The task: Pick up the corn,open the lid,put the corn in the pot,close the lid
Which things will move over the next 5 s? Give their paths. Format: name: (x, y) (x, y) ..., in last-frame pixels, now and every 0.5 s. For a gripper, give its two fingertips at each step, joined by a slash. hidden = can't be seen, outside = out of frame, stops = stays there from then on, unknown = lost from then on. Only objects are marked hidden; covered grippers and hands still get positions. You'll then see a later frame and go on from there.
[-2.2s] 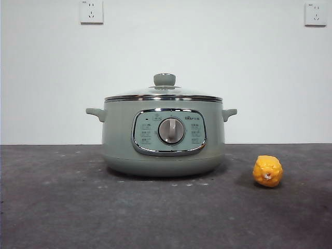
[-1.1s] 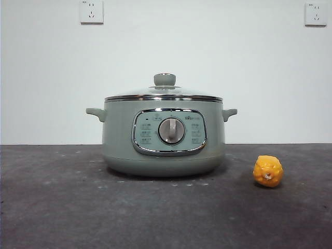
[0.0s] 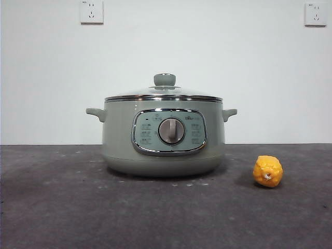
yellow corn cob: (268, 171) (268, 171) (268, 171) (268, 171) (268, 171) (269, 171) (272, 145) (277, 101) hidden hidden hidden
left gripper: outside outside outside outside outside outside outside outside (115, 30)/(146, 16) (144, 70)/(175, 62) (151, 84)/(181, 79)
right gripper: outside outside outside (276, 57)/(328, 84) (255, 114)/(308, 129) (248, 160)/(286, 162) (260, 139)/(280, 136) (265, 95)/(285, 92) outside outside outside

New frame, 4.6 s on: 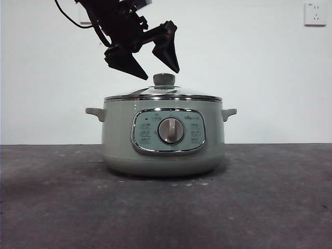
yellow corn cob: hidden hidden hidden hidden hidden (210, 35) (181, 76) hidden hidden hidden hidden
glass pot lid with knob: (164, 92) (164, 92) (164, 92) (163, 80) (132, 26) (88, 1) hidden hidden hidden hidden (78, 6)
left gripper: (147, 79)/(178, 72) (153, 85)/(182, 81) (154, 84)/(178, 82) (153, 69)/(176, 67) outside outside outside outside outside outside outside
right gripper: outside outside outside outside outside (203, 25)/(225, 29) (173, 69)/(192, 71) (160, 117)/(175, 118) (149, 130)/(179, 134) outside outside

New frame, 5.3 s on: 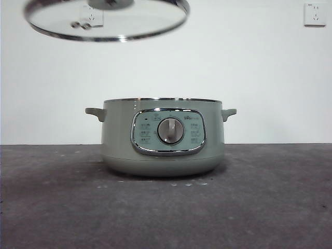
glass pot lid with knob: (107, 13) (154, 64) (161, 87) (163, 90) stops
left gripper: outside (145, 50)/(168, 46) (153, 75)/(175, 73) (155, 79)/(177, 78) (154, 81)/(176, 80) (153, 82)/(175, 81) (152, 82)/(178, 78) (149, 59)/(172, 53) outside outside outside

